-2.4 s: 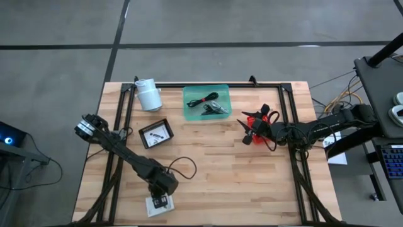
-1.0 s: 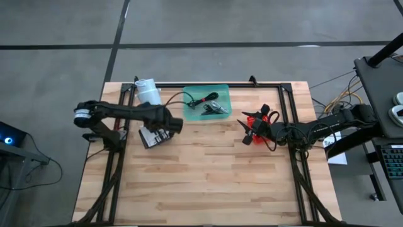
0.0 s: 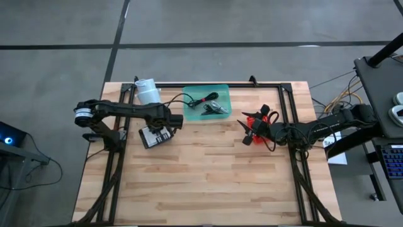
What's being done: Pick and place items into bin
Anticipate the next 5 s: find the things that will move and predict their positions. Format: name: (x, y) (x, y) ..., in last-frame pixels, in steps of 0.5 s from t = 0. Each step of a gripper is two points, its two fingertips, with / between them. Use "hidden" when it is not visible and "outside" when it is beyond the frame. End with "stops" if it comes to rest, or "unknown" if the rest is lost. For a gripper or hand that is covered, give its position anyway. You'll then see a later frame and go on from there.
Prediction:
robot's left gripper: (154, 125)/(154, 125) (155, 126)/(155, 126) (153, 127)/(154, 128) (154, 125)/(155, 129) (191, 122)/(192, 125) (183, 130)/(183, 130) (171, 129)/(171, 129) (167, 132)/(167, 132) (163, 131)/(163, 131) (160, 131)/(160, 131) (160, 132)/(160, 132)
robot's right gripper: (237, 119)/(241, 113) (237, 119)/(241, 113) (237, 119)/(241, 113) (237, 118)/(241, 111) (237, 117)/(241, 110) (236, 115)/(240, 109) (232, 111)/(236, 105) (232, 109)/(236, 103) (232, 110)/(236, 104) (232, 125)/(233, 119) (245, 133)/(245, 133)

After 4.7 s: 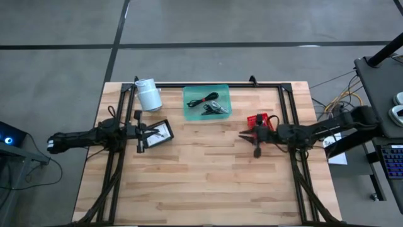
robot's right gripper: (237, 134)/(237, 132) (248, 132)/(248, 132) (253, 130)/(253, 130) stops

